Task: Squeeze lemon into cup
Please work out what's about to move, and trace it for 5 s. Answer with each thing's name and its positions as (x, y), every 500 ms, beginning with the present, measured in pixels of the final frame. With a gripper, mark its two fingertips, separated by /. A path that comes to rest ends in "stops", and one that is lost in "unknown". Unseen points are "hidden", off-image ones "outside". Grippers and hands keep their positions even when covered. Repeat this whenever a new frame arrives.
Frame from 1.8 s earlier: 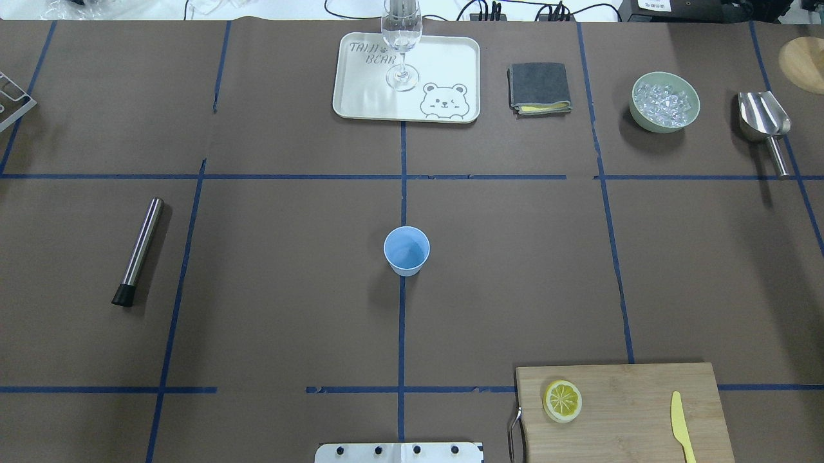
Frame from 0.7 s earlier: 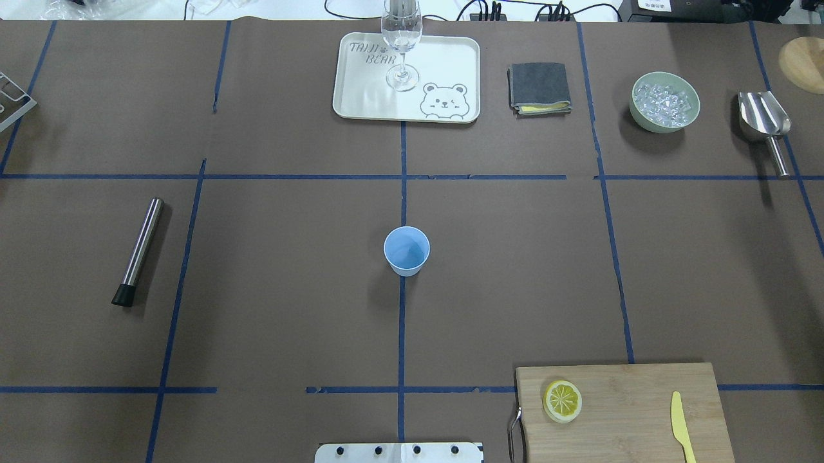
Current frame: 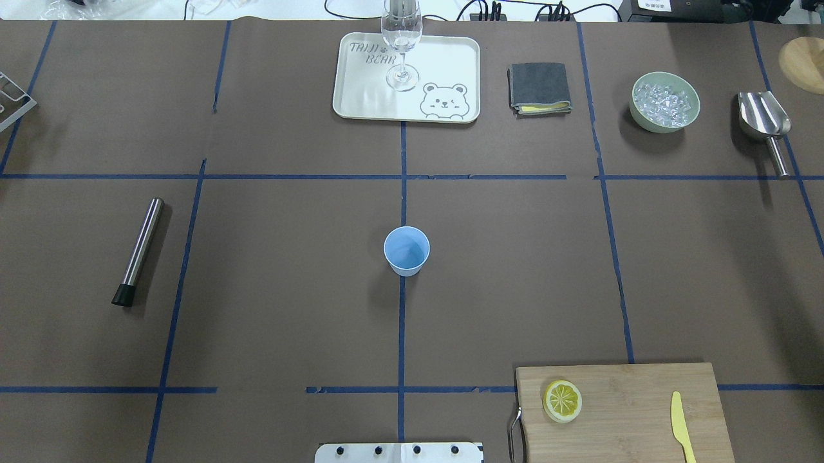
robot's right gripper: outside (819, 188)/outside (710, 197)/(752, 178) (629, 236)/(675, 220) (575, 288)/(626, 276) (539, 338)/(592, 331) (535, 364)/(588, 357) (536, 388)/(589, 378) (538, 396)/(590, 385) (540, 399)/(587, 388) (542, 402)/(588, 391)

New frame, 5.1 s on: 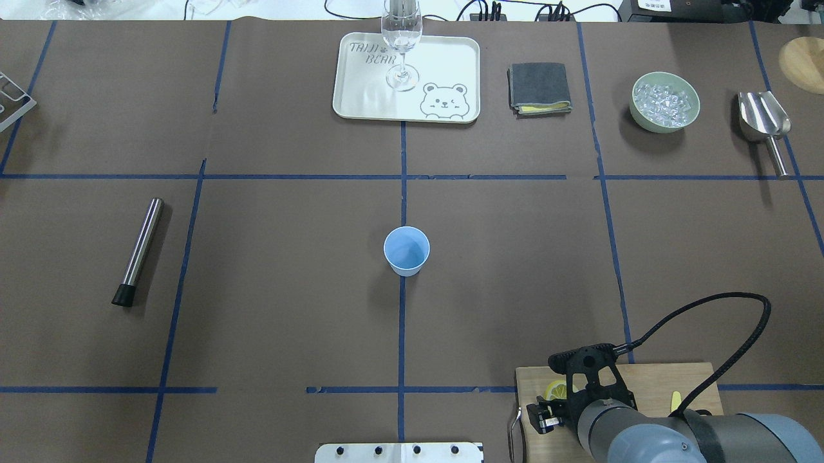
lemon slice: (564, 399) (564, 398) (563, 397) (561, 397) (564, 391) (568, 381) (574, 369) (538, 333) (483, 281) (432, 239) (407, 221)
robot's right gripper: (542, 402)/(588, 392) (545, 402)/(587, 393) (547, 402)/(581, 395) (548, 400)/(574, 394) (559, 390)/(565, 389) (566, 379)/(571, 378) (573, 366)/(577, 366) (534, 329)/(539, 328) (482, 275)/(487, 274) (424, 224)/(429, 223) (402, 211)/(407, 211)

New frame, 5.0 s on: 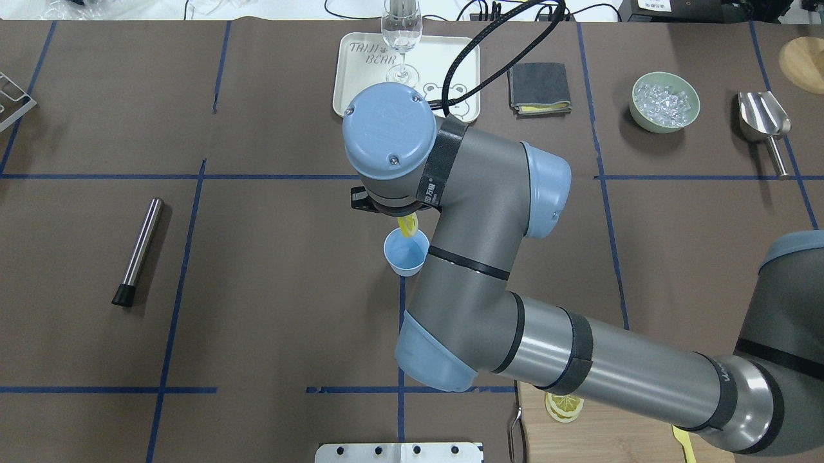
lemon slice: (407, 220) (408, 231) (407, 244) (404, 255) stops
robot's left gripper: outside outside outside outside outside outside outside outside outside (39, 163)/(85, 170) (101, 198)/(143, 203)
robot's right gripper: (401, 211)/(406, 211) (405, 224)/(410, 224) (403, 232)/(409, 232) (384, 234)/(427, 230) (440, 202)/(493, 187) (666, 124)/(711, 99) outside outside outside stops

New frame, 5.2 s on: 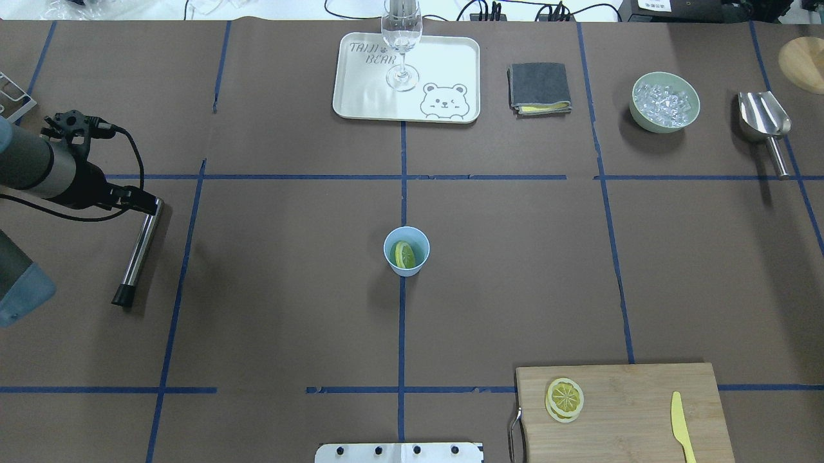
steel muddler with black tip: (138, 252) (137, 252) (137, 252) (136, 252) (134, 251) (137, 239) (152, 200) (192, 151) (244, 98) (311, 117) (405, 174)
robot's left gripper: (114, 204)/(155, 210) (127, 214)/(161, 218) (143, 213)/(164, 217) (146, 214)/(161, 218) (147, 215)/(160, 218) (148, 208)/(160, 212) (157, 171)/(169, 175) (205, 93)/(218, 101) (255, 51)/(265, 64) (309, 67)/(316, 84) (404, 139)/(415, 154)

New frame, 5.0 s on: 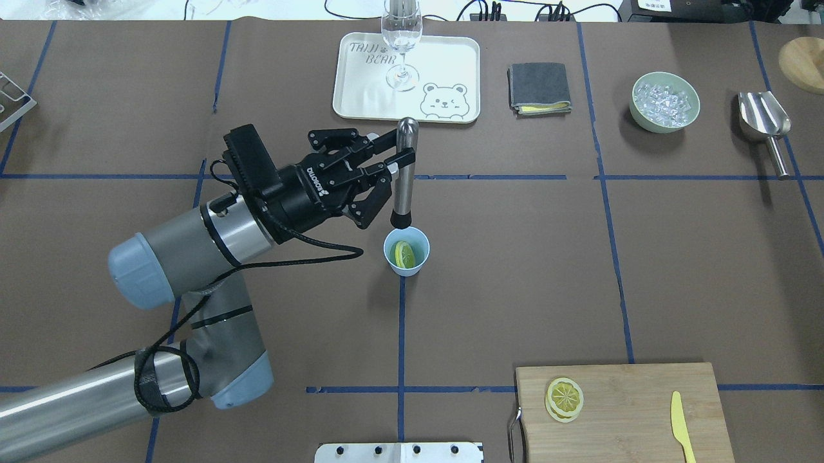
steel muddler with black tip: (404, 172) (415, 193) (419, 208) (417, 221) (421, 220) (427, 201) (408, 181) (358, 169) (288, 170) (206, 182) (146, 209)
robot's left gripper: (401, 135)/(412, 150) (419, 160)/(430, 174) (420, 177)/(430, 191) (419, 193)/(430, 206) (424, 191)/(435, 204) (426, 168)/(438, 182) (408, 145)/(420, 158) (374, 119)/(388, 130) (300, 127)/(313, 135) (211, 134)/(225, 140) (141, 177)/(156, 182)

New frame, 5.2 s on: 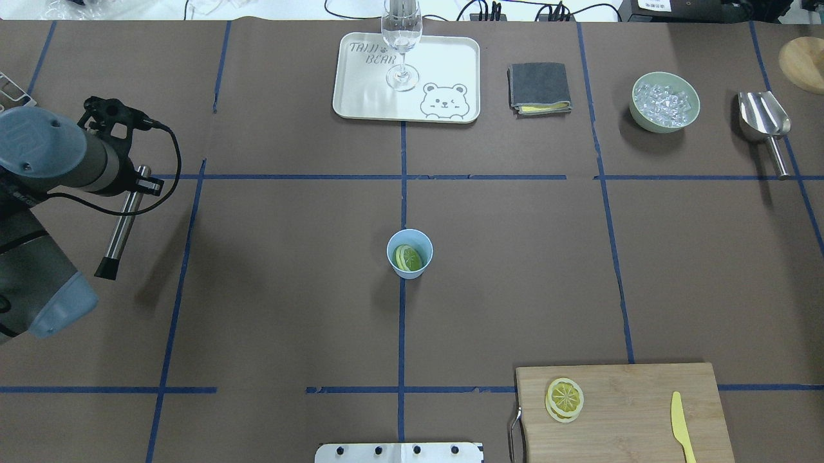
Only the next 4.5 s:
steel muddler with black tip: (125, 224) (113, 249) (124, 248) (130, 244) stops
robot's left gripper: (120, 190)/(135, 194) (120, 209)/(135, 212) (126, 211)/(141, 213) (136, 205)/(151, 208) (124, 201)/(160, 207) (102, 194)/(152, 198) (4, 172)/(56, 172) outside outside outside

